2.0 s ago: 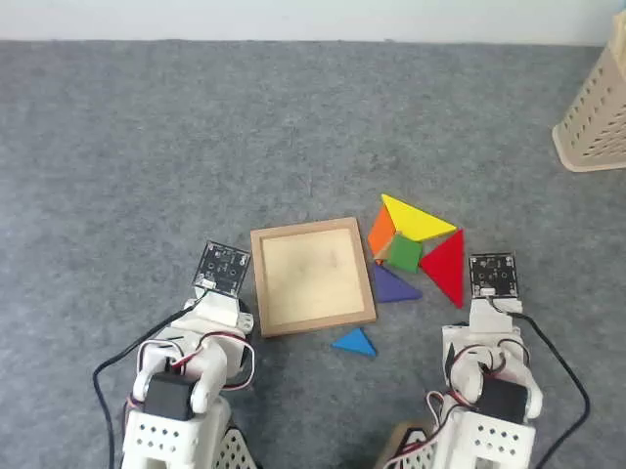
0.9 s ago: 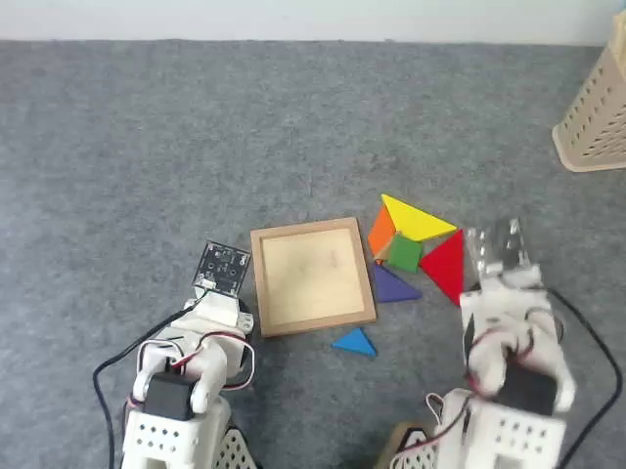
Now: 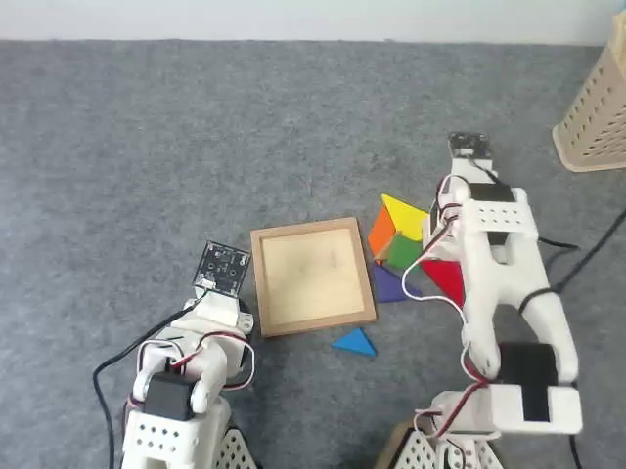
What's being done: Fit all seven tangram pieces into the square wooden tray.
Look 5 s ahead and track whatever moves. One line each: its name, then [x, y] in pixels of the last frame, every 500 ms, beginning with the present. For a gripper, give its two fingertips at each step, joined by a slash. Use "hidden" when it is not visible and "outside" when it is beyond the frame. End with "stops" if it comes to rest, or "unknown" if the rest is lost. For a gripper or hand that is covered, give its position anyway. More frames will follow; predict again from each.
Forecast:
large red triangle: [447, 266] [447, 266] [447, 266] [447, 262] [447, 258] [454, 257] [458, 257] stops
right gripper: [453, 215]/[455, 252] [444, 220]/[449, 267] [439, 218]/[445, 264] [437, 218]/[443, 260] [438, 218]/[442, 256] [445, 216]/[448, 253] [450, 217]/[453, 254] [448, 233]/[451, 268] [450, 234]/[451, 263] [452, 235]/[451, 259] [444, 225]/[444, 251]

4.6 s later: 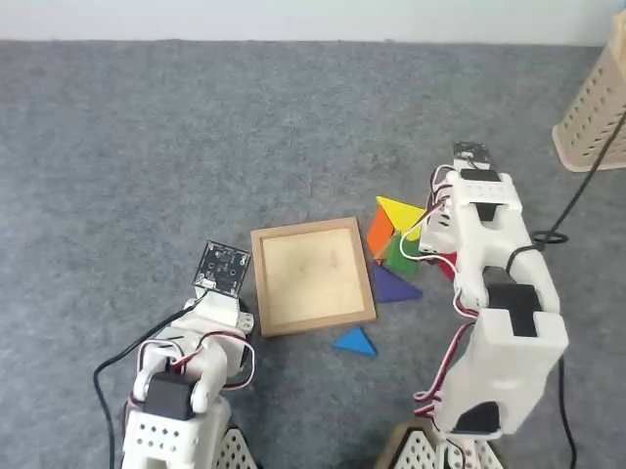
large red triangle: [459, 255] [459, 256] [459, 257] [459, 257] [458, 256] [458, 256] [455, 257] [454, 258] [453, 260] [452, 252] [443, 231]
large yellow triangle: [412, 218] [412, 218] [412, 218] [412, 218] [412, 218] [412, 218] [412, 218] [412, 218] [412, 218] [409, 217] [399, 215]
right gripper: [453, 235]/[451, 258] [442, 222]/[443, 249] [430, 208]/[434, 240] [443, 219]/[444, 255] [445, 230]/[446, 258] [449, 236]/[449, 258] [450, 225]/[451, 251] [449, 227]/[449, 252] [446, 243]/[447, 262] [449, 244]/[450, 256] [444, 225]/[446, 235]

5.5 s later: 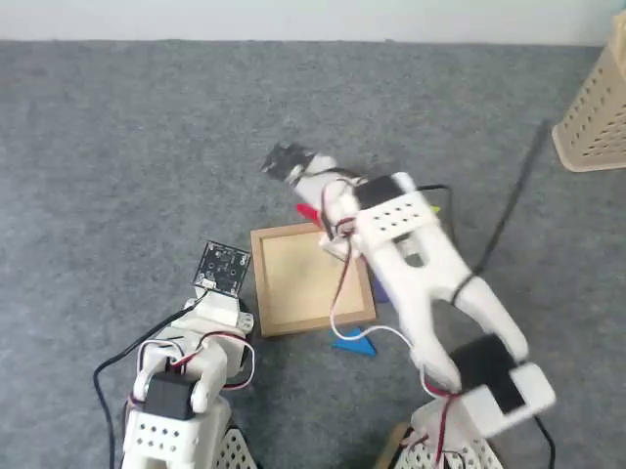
large red triangle: [338, 229] [316, 243] [313, 244] [314, 262] [309, 265] [309, 245] stops
large yellow triangle: [399, 215] [399, 215] [399, 215] [399, 215] [399, 215] [399, 215] [399, 215] [399, 215] [399, 216] [408, 226] [441, 252]
orange parallelogram: [374, 234] [374, 234] [374, 234] [374, 234] [374, 234] [374, 234] [374, 234] [374, 234] [373, 237] [373, 249] [373, 251]
green square: hidden hidden hidden hidden hidden [403, 254] [403, 254] [403, 254] [404, 255] [407, 259] [412, 263]
right gripper: [337, 226]/[348, 234] [319, 241]/[331, 243] [315, 242]/[330, 244] [312, 262]/[334, 261] [312, 253]/[336, 260] [343, 205]/[359, 222] [387, 176]/[398, 198] [389, 192]/[401, 212] [386, 199]/[399, 216] [395, 214]/[406, 228] [433, 225]/[439, 236]

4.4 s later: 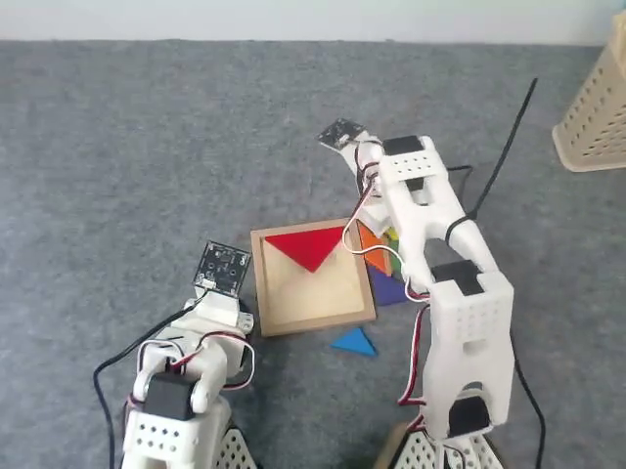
large yellow triangle: [401, 221] [434, 247] [468, 272] [474, 285] [478, 290] [487, 312] [490, 333] [491, 352] [491, 365] [490, 365] [486, 362]
green square: [406, 258] [411, 262] [416, 267] stops
right gripper: [387, 212]/[399, 226] [425, 223]/[432, 235] [463, 233]/[466, 243] [457, 230]/[463, 248] [451, 273]/[464, 291] [460, 303]/[472, 317] [459, 292]/[468, 305] [455, 273]/[462, 285] [457, 282]/[463, 294] [471, 339]/[478, 350] [480, 339]/[484, 349]

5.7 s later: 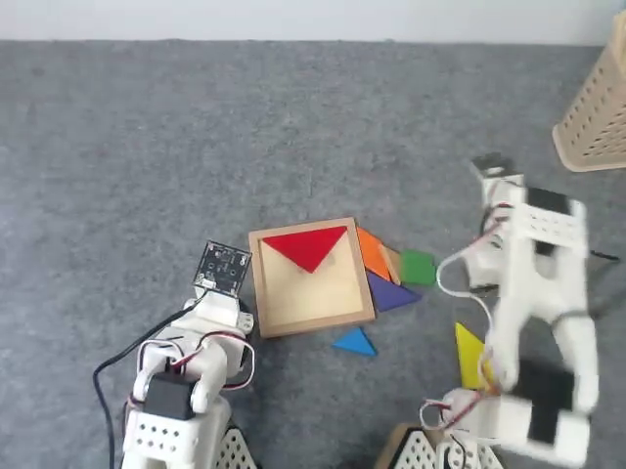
large yellow triangle: [479, 362] [479, 362] [479, 362] [470, 345] [442, 323] [440, 321] [440, 321] [456, 314] [499, 313] [509, 311] [509, 307]
right gripper: [482, 283]/[485, 294] [484, 364]/[490, 374] [490, 380]/[494, 389] [494, 361]/[498, 370] [474, 322]/[478, 331] [457, 302]/[459, 311] [430, 307]/[431, 316] [434, 303]/[435, 311] [471, 288]/[470, 297] [485, 292]/[483, 301] [493, 301]/[488, 309]

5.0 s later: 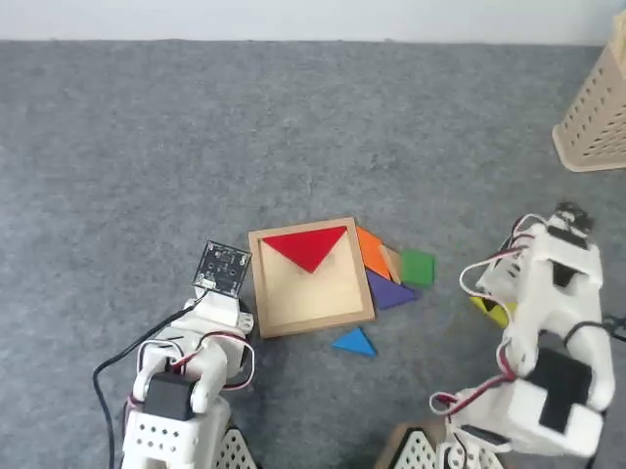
large yellow triangle: [509, 307] [513, 281] [514, 260] [499, 254] [485, 248] [470, 258] [465, 268] stops
right gripper: [493, 301]/[488, 309] [496, 273]/[495, 281] [497, 249]/[498, 258] [487, 243]/[489, 252] [477, 238]/[480, 247] [464, 247]/[467, 255] [461, 253]/[466, 262] [466, 273]/[473, 280] [467, 285]/[474, 291] stops

